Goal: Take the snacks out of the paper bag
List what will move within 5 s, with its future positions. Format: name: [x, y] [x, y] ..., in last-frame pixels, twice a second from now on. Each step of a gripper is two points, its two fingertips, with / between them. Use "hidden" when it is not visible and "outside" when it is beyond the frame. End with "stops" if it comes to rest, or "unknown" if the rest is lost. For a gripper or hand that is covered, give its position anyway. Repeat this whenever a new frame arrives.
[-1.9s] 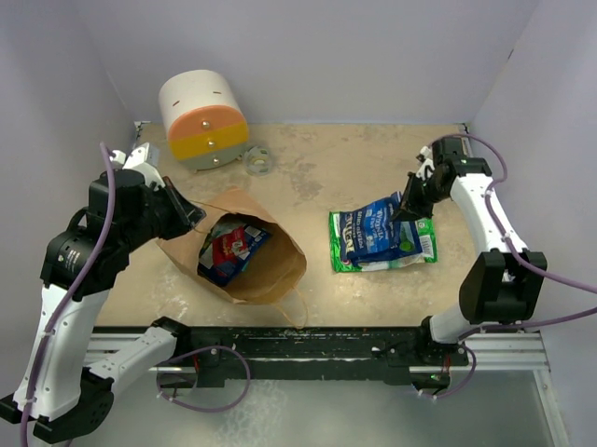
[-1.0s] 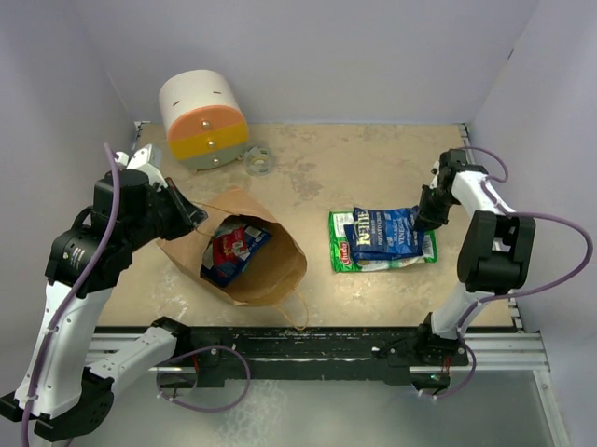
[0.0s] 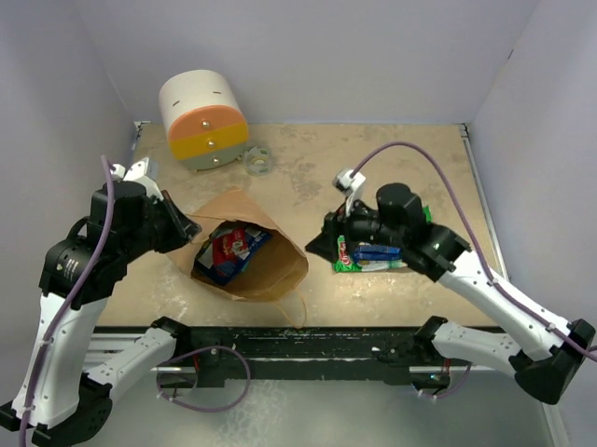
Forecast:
brown paper bag: [239, 247] [237, 252] [235, 252] [230, 253] stops
blue and red Burts chips bag: [232, 252] [230, 255] [227, 257] hidden [228, 260] hidden [224, 253] [225, 255] [226, 257] [222, 257] [220, 257]
robot's left gripper: [199, 227]/[199, 227] [202, 224]/[202, 224] [205, 220]/[205, 220] [211, 218]/[211, 218] [214, 219]/[214, 219] [202, 219]/[202, 219] [195, 213]/[195, 213] [199, 212]/[199, 212] [204, 215]/[204, 215] [201, 215]/[201, 215] [194, 212]/[194, 212]
robot's right gripper: [306, 246]/[321, 229] [253, 274]/[250, 253] [225, 270]/[217, 246] [210, 267]/[197, 243] [195, 259]/[183, 238] [205, 251]/[205, 251] [214, 243]/[214, 243] [236, 264]/[230, 251] [240, 272]/[233, 258] [230, 250]/[230, 250] [226, 251]/[226, 251]

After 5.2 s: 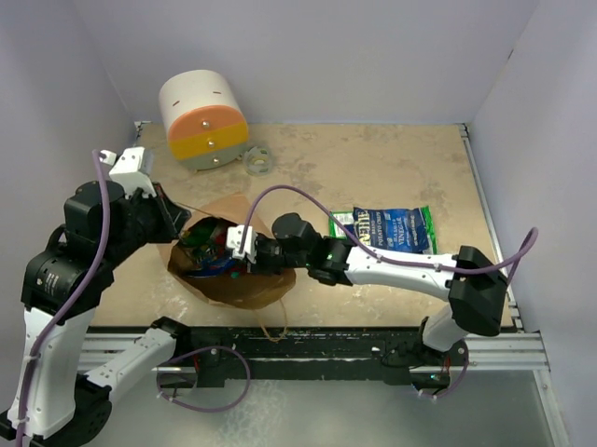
brown paper bag: [228, 253] [227, 259] [228, 260] [229, 260] [229, 260] [229, 261] [229, 261] [229, 262] [229, 263] [229, 264] [245, 271]
blue and red Burts chips bag: [221, 258] [264, 244] [367, 173] [391, 199] [390, 213] [389, 226] [389, 231] stops
green and yellow snack pouch: [201, 240] [207, 247] [209, 248] [210, 248] [210, 248] [211, 249] [211, 249] [211, 250] [211, 250] [213, 252] hidden
teal snack packet: [228, 262] [242, 258] [242, 260] [242, 260] [242, 261] [242, 261] [242, 261] [243, 261] [243, 261] [241, 261] hidden
robot's left gripper: [190, 211]/[190, 211] [195, 208]/[195, 208] [198, 207]/[198, 207] [204, 209]/[204, 209] [208, 210]/[208, 210] [209, 211]/[209, 211] [212, 211]/[212, 211] [213, 209]/[213, 209] [215, 209]/[215, 209] [227, 210]/[227, 210] [275, 265]/[275, 265]
robot's right gripper: [233, 263]/[233, 263] [278, 245]/[278, 245] [383, 160]/[383, 160] [387, 198]/[387, 198] [396, 207]/[396, 207] [394, 226]/[394, 227] [388, 239]/[391, 249] [388, 242]/[404, 264] [332, 206]/[353, 196] [252, 269]/[249, 239] [314, 256]/[327, 231]

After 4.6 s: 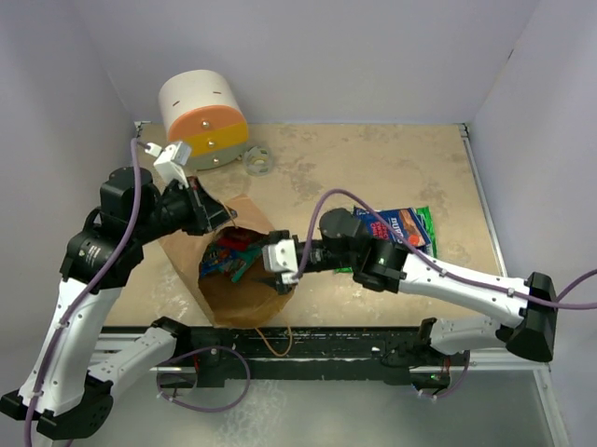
brown paper bag: [229, 264] [249, 273] [260, 274] [251, 266] [243, 269] [238, 264] [233, 253] [233, 254] [234, 265] stops
green and yellow snack pouch: [214, 252] hidden hidden hidden hidden hidden hidden hidden hidden [277, 268] [322, 225]
teal snack packet: [241, 261] hidden hidden hidden [252, 274] hidden hidden hidden hidden [240, 260] [238, 260]
small red snack packet: [234, 241] hidden hidden hidden hidden hidden hidden hidden hidden [246, 243] [246, 243]
blue M&M's packet: [214, 263] hidden hidden hidden hidden hidden hidden [211, 280] [228, 281] stops
robot's left gripper: [236, 212]/[236, 212] [286, 276]/[286, 276] [301, 245]/[301, 245] [261, 251]/[261, 251] [244, 248]/[244, 248] [244, 245]/[244, 245] [238, 248]/[238, 248] [226, 245]/[226, 245] [220, 236]/[220, 236] [225, 224]/[225, 224] [225, 226]/[225, 226]
robot's right gripper: [253, 276]/[249, 247] [323, 249]/[339, 225] [331, 273]/[339, 249] [285, 293]/[281, 276] [248, 279]/[245, 261] [241, 260]/[239, 243] [223, 250]/[221, 236] [220, 242]/[220, 242] [248, 253]/[248, 253] [277, 254]/[277, 254] [346, 195]/[346, 195]

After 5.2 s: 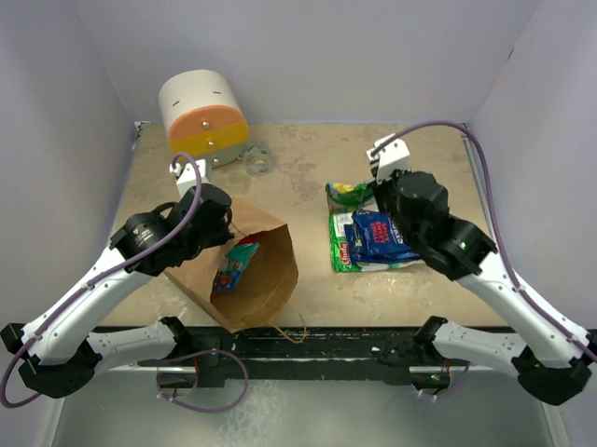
green and yellow snack pouch: [353, 197] [374, 210] [381, 221] [379, 229] [386, 229] [391, 229] stops
blue M&M's packet: [225, 279] [224, 280] [224, 280] [224, 281] [222, 281] [220, 280] [221, 281] [224, 282] [224, 282] [212, 280] hidden
robot's left gripper: [225, 226]/[225, 226] [219, 227]/[219, 227] [218, 227]/[218, 227] [219, 228]/[219, 228] [210, 228]/[210, 228] [205, 229]/[205, 229] [209, 236]/[209, 236] [214, 239]/[214, 239] [213, 241]/[213, 241] [216, 238]/[216, 238] [217, 235]/[217, 235]
robot's right gripper: [379, 174]/[379, 174] [394, 193]/[394, 193] [392, 210]/[392, 210] [403, 222]/[403, 222] [413, 221]/[413, 221] [410, 217]/[415, 218] [381, 193]/[395, 192] [286, 290]/[283, 270] [251, 295]/[244, 276] [238, 274]/[231, 257] [240, 274]/[232, 258]

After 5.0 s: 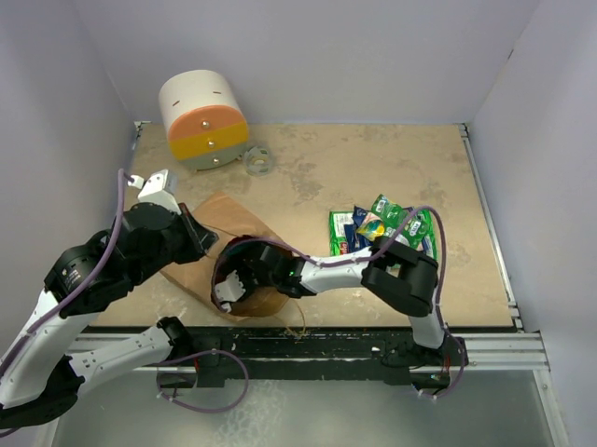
brown paper bag: [228, 260] [227, 256] [228, 267] [230, 261] [233, 259] [236, 258] [236, 259] [236, 259] [236, 259] [232, 263] [222, 272]
teal snack packet: hidden [225, 255] [215, 282] [238, 293] [307, 247] [379, 195] [408, 223] [429, 249] [442, 258] [445, 259] [448, 259]
small red snack packet: hidden hidden [244, 255] [246, 242] [244, 240] [241, 239] [241, 239] [242, 240] [242, 241] [241, 246] [237, 256]
robot's left gripper: [217, 235]/[217, 235] [212, 237]/[212, 237] [213, 228]/[213, 228] [225, 213]/[225, 213] [213, 210]/[213, 210] [207, 210]/[207, 210] [208, 211]/[208, 211] [210, 213]/[210, 213] [210, 215]/[210, 215] [211, 228]/[211, 228] [201, 236]/[201, 236]
robot's right gripper: [239, 273]/[232, 257] [231, 257]/[231, 257] [238, 273]/[238, 273] [251, 281]/[251, 281] [288, 243]/[288, 243] [385, 180]/[385, 180] [420, 184]/[420, 184] [418, 189]/[418, 189] [372, 195]/[379, 193] [303, 215]/[317, 201] [263, 301]/[257, 275]

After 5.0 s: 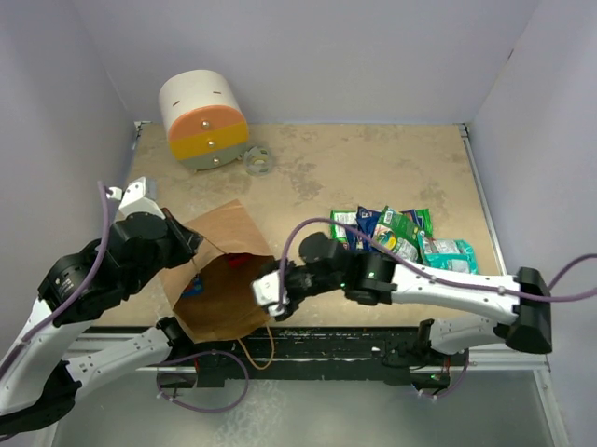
brown paper bag: [221, 273] [223, 270] [225, 269] [227, 267] [227, 265] [226, 264] [227, 263] [239, 265] [245, 266] [227, 247] [204, 241]
small red snack packet: [237, 257] [240, 252] [240, 253] [238, 249] hidden hidden hidden hidden hidden [227, 222] [262, 179]
blue M&M's packet: [193, 286] [197, 284] [197, 283] hidden hidden hidden [200, 278] [223, 284] [233, 287] [214, 278] hidden
robot's left gripper: [201, 235]/[201, 235] [216, 224]/[216, 224] [217, 225]/[217, 225] [226, 223]/[226, 223] [229, 223]/[229, 223] [224, 222]/[224, 222] [207, 219]/[207, 219] [203, 214]/[203, 214] [205, 209]/[205, 209] [182, 164]/[182, 164] [181, 160]/[181, 160]
robot's right gripper: [261, 304]/[253, 280] [233, 302]/[227, 283] [233, 281]/[230, 264] [245, 275]/[243, 258] [231, 253]/[231, 236] [229, 239]/[229, 238] [228, 242]/[228, 242] [234, 264]/[234, 264] [241, 268]/[241, 268] [229, 224]/[229, 224] [259, 176]/[259, 176]

